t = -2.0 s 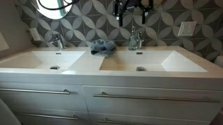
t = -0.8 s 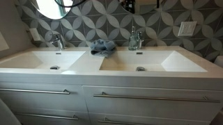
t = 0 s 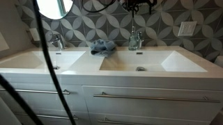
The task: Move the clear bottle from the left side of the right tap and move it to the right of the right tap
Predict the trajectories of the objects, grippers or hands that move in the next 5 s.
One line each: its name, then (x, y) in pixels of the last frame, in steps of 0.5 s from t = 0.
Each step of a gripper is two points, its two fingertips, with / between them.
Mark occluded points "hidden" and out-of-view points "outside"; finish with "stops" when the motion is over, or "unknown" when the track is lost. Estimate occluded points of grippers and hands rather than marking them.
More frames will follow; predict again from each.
gripper: (150, 15)/(134, 17) (148, 22)/(134, 23) (147, 23)/(133, 24) (147, 26)/(134, 27) (141, 25)/(129, 25) (137, 26)/(126, 26) (138, 28)/(127, 28) (138, 31)/(127, 30) (136, 33)/(130, 32) (136, 33)/(132, 32) (136, 33)/(132, 32)

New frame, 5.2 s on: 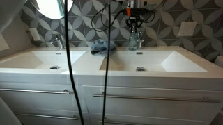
clear glass soap bottle: (133, 40) (133, 38) (133, 35) (133, 31) (132, 24) (135, 18) (143, 13) (151, 13) (153, 19) (153, 25) (152, 28)
gripper: (136, 32)/(132, 32) (136, 31)/(132, 31) (136, 28)/(132, 28) (136, 22)/(131, 22) (136, 15)/(131, 15) (138, 7)/(133, 8) outside/(141, 0) outside (158, 8)/(152, 8) (157, 15)/(152, 16) (157, 16)/(152, 16)

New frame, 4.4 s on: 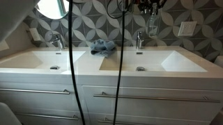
clear glass soap bottle: (153, 25) (152, 27) (152, 30) (152, 33) (151, 35) (150, 37) (150, 38) stops
gripper: (157, 14)/(152, 15) (157, 16)/(152, 17) (157, 20)/(152, 20) (155, 27)/(150, 27) (156, 27)/(151, 27) (155, 29)/(150, 29) (154, 31)/(149, 31) (153, 32)/(148, 32) (153, 32)/(148, 32) (154, 31)/(147, 31) (157, 26)/(146, 26)

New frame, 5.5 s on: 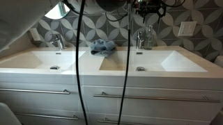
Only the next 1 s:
gripper: (158, 24)/(145, 24) (152, 25)/(139, 25) (150, 26)/(138, 26)

